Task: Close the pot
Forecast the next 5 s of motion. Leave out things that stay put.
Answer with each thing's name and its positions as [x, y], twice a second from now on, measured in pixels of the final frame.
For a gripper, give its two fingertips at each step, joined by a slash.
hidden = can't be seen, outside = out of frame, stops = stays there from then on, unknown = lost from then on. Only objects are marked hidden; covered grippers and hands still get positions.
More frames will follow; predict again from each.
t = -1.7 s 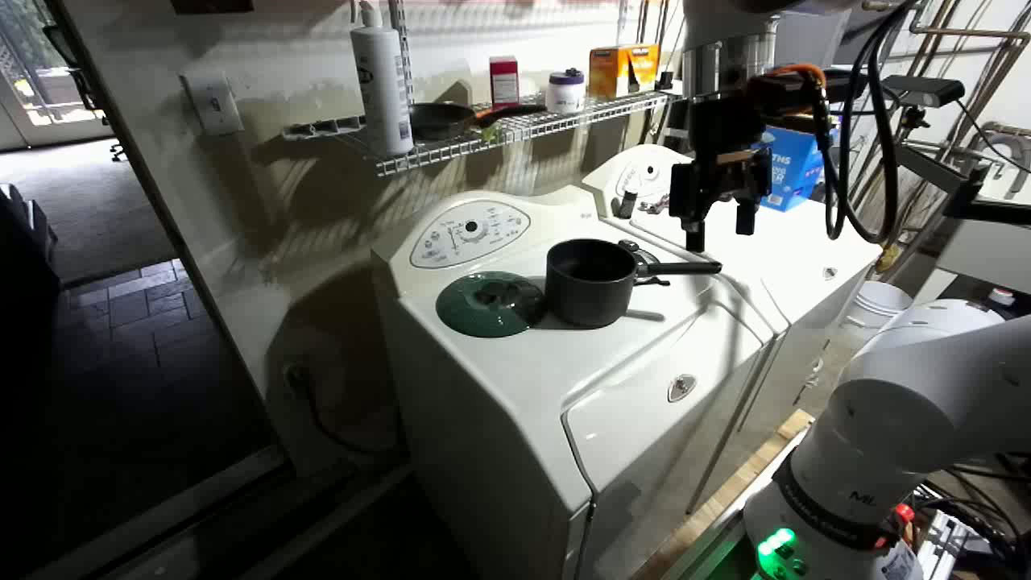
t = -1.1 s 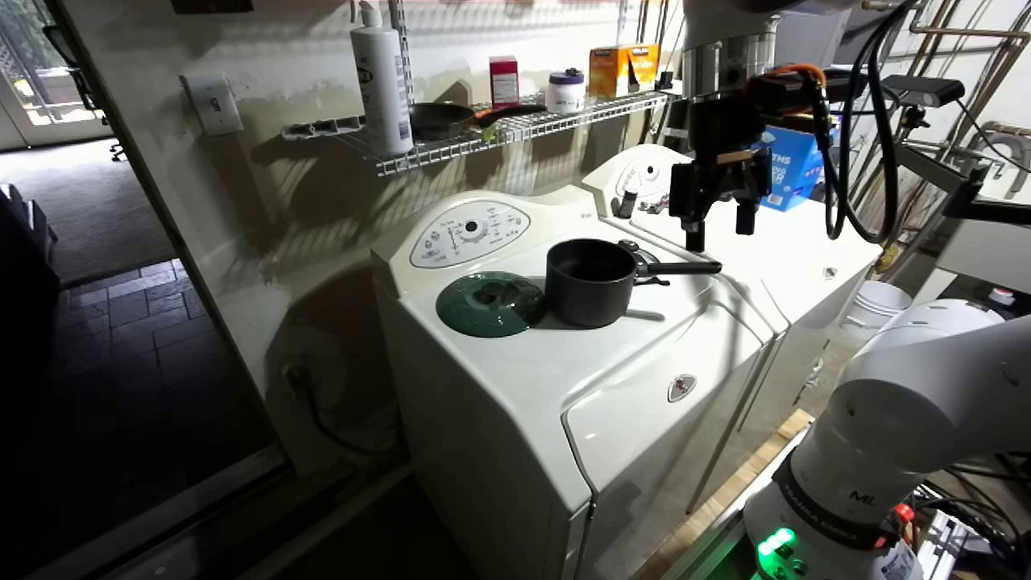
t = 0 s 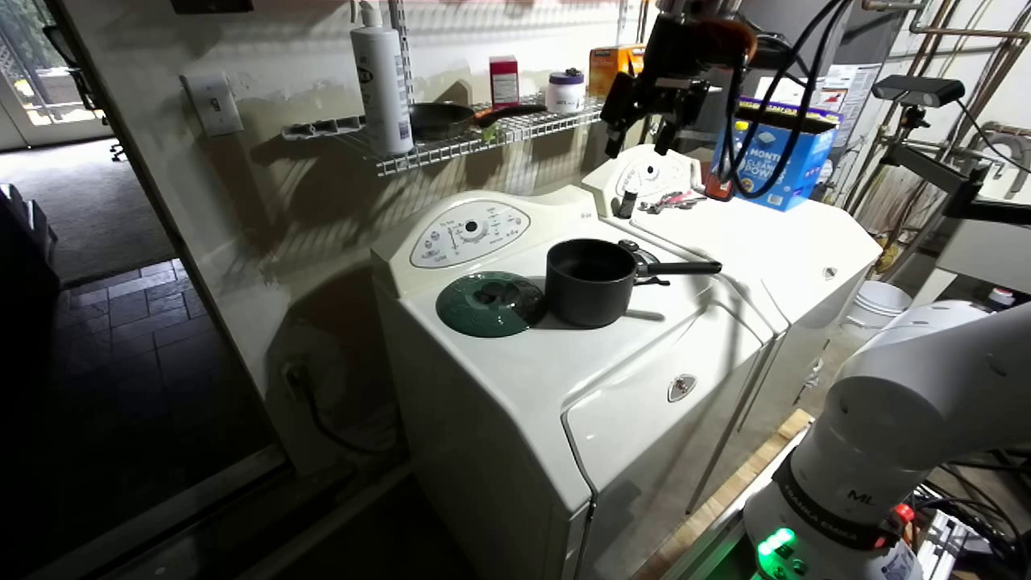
gripper: [658, 154]/[612, 156] [653, 125]/[609, 120] [682, 135]/[637, 130] [681, 135]/[635, 130] [663, 183]/[620, 179] [664, 203]/[624, 201] [666, 224]/[627, 222] [657, 238]/[620, 234] [655, 243]/[618, 238] [651, 248]/[615, 242] [647, 249]/[612, 243]

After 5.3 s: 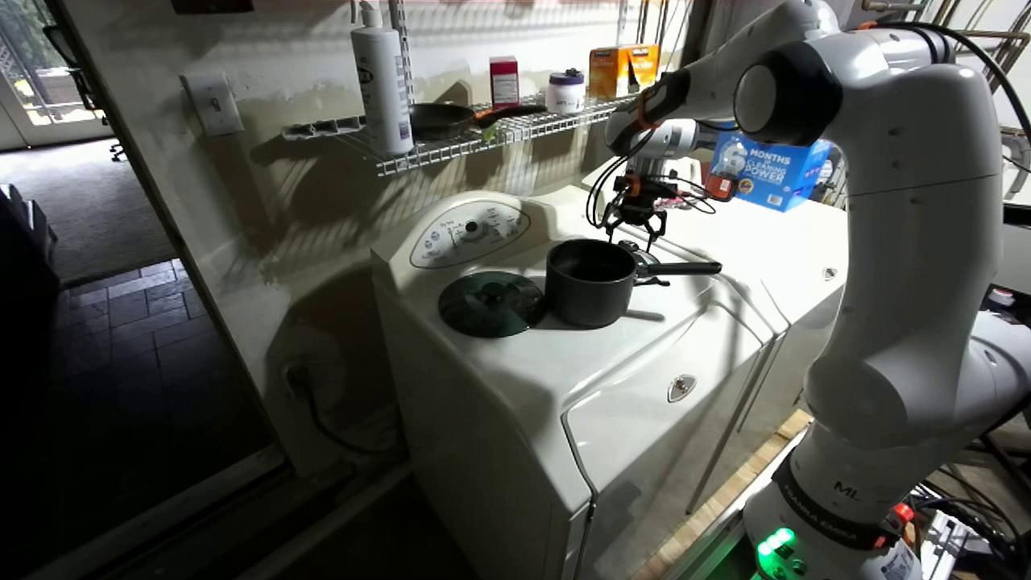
glass lid with black knob: [623, 263] [623, 263] [623, 251] [622, 238] [621, 225] [619, 208] [613, 206] [604, 229] [596, 250] stops
gripper: [646, 250]/[611, 245] [644, 252]/[611, 246] [638, 254]/[616, 250] [636, 249]/[615, 246] [636, 214]/[613, 212] [636, 182]/[612, 181] [630, 199]/[604, 199] [618, 230]/[592, 233] [612, 236]/[587, 240] stops

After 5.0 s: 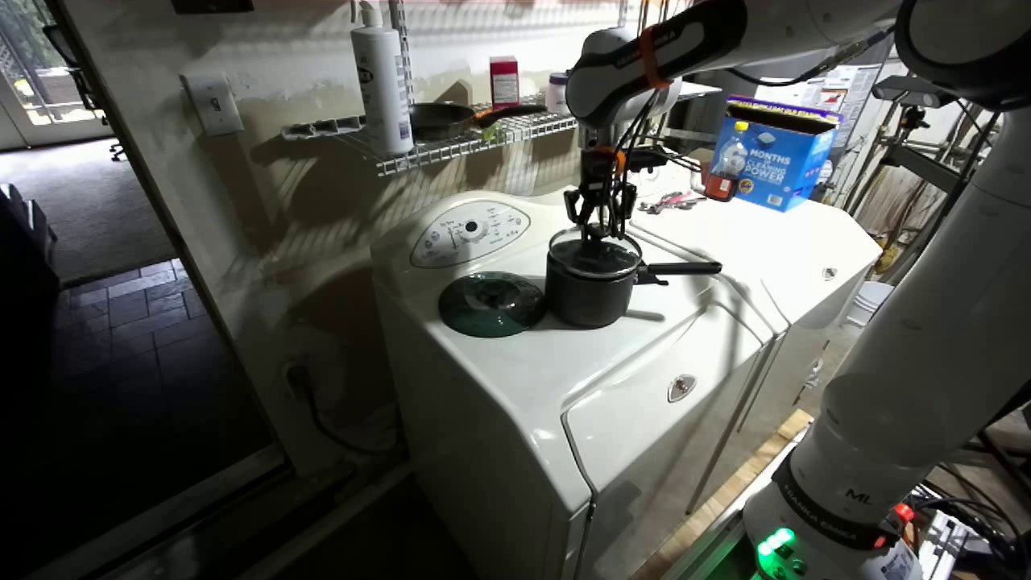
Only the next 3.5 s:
gripper: [611, 236]/[587, 241] [611, 241]/[586, 245] [609, 241]/[585, 245] [609, 243]/[584, 247] [614, 238]/[579, 243] [620, 213]/[580, 218] [628, 184]/[586, 187] [630, 178]/[588, 180]

